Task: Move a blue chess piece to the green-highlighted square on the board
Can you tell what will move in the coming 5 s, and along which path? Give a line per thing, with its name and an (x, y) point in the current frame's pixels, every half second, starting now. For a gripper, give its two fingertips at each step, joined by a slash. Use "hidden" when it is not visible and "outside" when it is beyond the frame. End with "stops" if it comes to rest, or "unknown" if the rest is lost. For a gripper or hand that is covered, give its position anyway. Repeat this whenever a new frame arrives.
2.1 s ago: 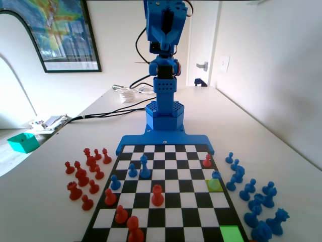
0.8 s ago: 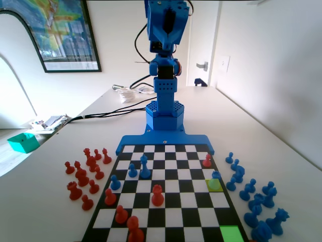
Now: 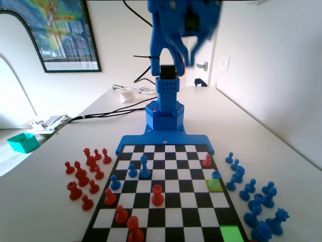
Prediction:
blue chess piece: (215, 180) (215, 180) (215, 180) (215, 180) (215, 180) (215, 180) (215, 180) (215, 180) (218, 184) (225, 193) (229, 205)
gripper: (194, 88)/(194, 88) (221, 146)/(218, 146) (218, 174)/(204, 171) (218, 187)/(205, 185) (223, 189)/(210, 188) (219, 190)/(207, 190) (217, 190)/(206, 189) (220, 191)/(209, 191) (220, 190)/(217, 190) (226, 194)/(222, 194) (235, 216)/(231, 216)

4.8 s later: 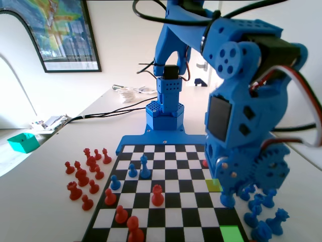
blue chess piece: (228, 198) (229, 214) (231, 229) (233, 231) stops
gripper: (235, 206)/(231, 206) (235, 227)/(230, 226) outside outside outside outside (256, 211)/(231, 206) (228, 122)/(212, 123) (190, 69)/(190, 69) (175, 70)/(175, 70) (174, 73)/(174, 73)

